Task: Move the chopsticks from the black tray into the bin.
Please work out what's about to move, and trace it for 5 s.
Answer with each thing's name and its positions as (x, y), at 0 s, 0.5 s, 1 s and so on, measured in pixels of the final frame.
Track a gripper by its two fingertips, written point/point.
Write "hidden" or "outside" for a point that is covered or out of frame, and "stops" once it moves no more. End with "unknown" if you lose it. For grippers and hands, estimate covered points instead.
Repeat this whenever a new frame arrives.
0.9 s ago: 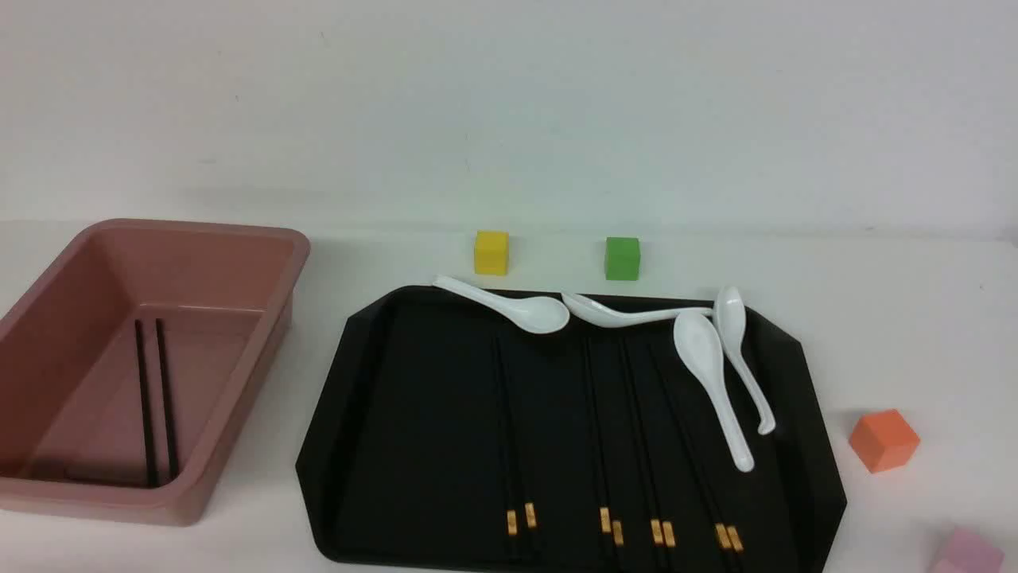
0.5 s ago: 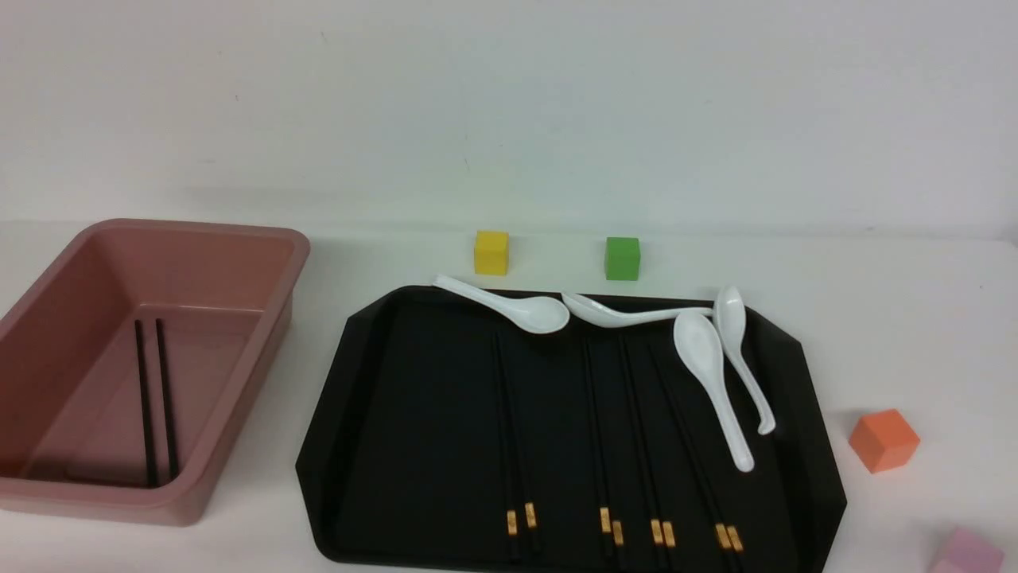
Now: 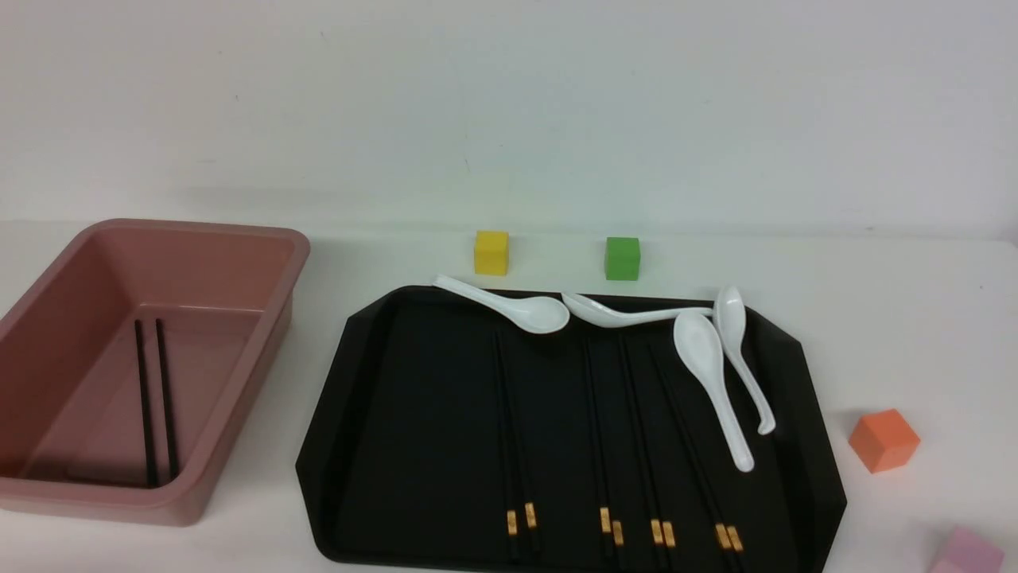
black chopstick with gold band: (504, 442) (504, 442) (504, 442) (504, 442) (504, 442) (504, 442) (504, 442) (502, 445) (353, 309) (140, 312) (135, 367)
black chopstick with gold band: (515, 438) (515, 438) (515, 438) (515, 438) (515, 438) (515, 438) (515, 438) (512, 440) (363, 306) (149, 308) (166, 373)
robot's left gripper: outside outside outside (163, 522)/(163, 522) (330, 546)/(330, 546) (474, 486)/(518, 469) (492, 459)/(535, 450) (497, 477)/(517, 473) (406, 326)/(424, 323) (100, 324)/(118, 317) (137, 373)/(165, 360)

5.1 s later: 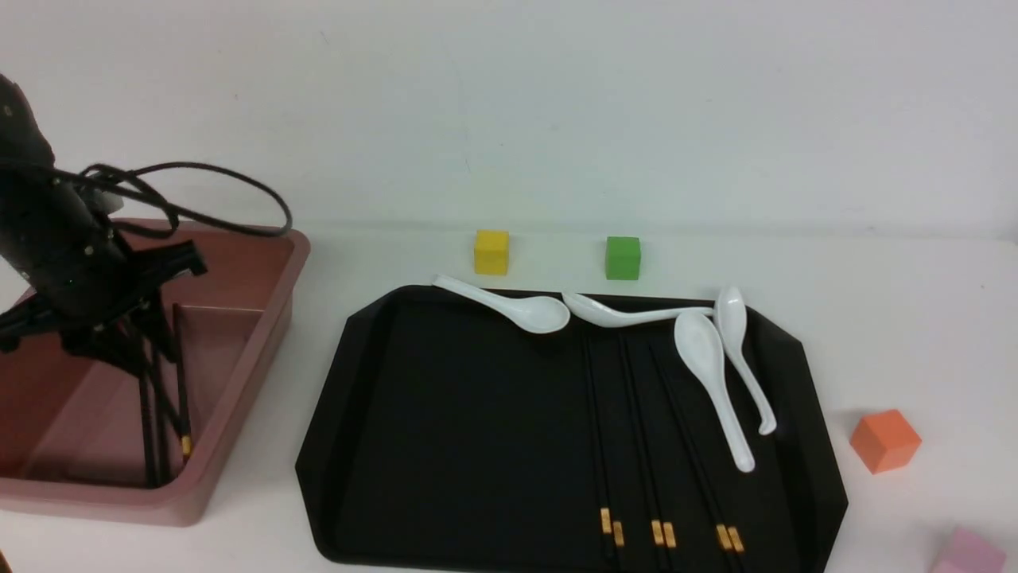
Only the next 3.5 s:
black chopstick with gold band: (145, 379) (132, 407) stops
robot's left gripper: (145, 370)/(175, 357) (130, 320)/(130, 320) (88, 431)/(88, 431) outside outside outside outside outside

